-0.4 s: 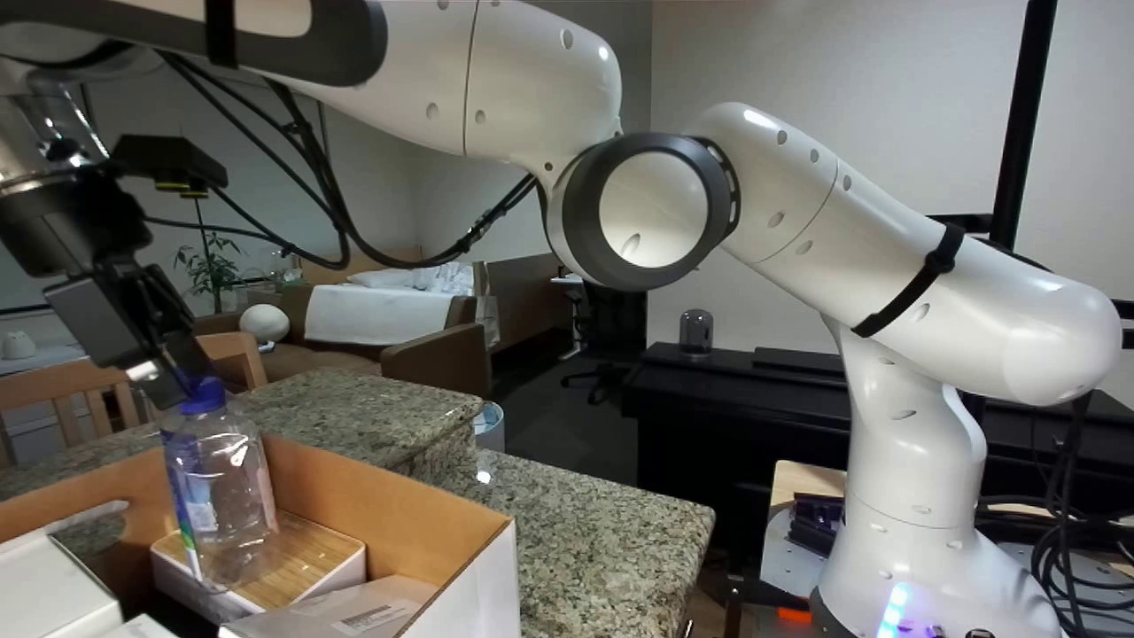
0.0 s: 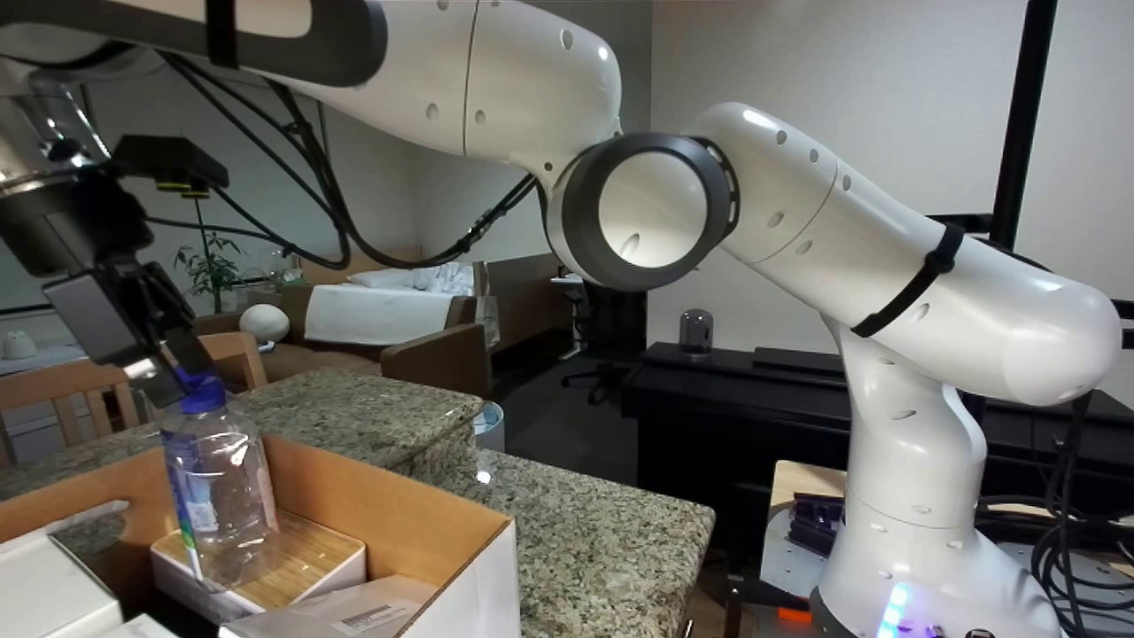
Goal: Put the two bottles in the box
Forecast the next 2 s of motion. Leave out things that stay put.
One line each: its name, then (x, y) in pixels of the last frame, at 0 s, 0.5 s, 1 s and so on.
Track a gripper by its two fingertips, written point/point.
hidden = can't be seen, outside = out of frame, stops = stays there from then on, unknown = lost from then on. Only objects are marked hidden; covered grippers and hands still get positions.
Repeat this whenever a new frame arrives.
gripper: (205, 370)/(178, 399) (226, 301)/(196, 320) (314, 212)/(275, 220) (378, 172)/(332, 176) (409, 148)/(361, 149)

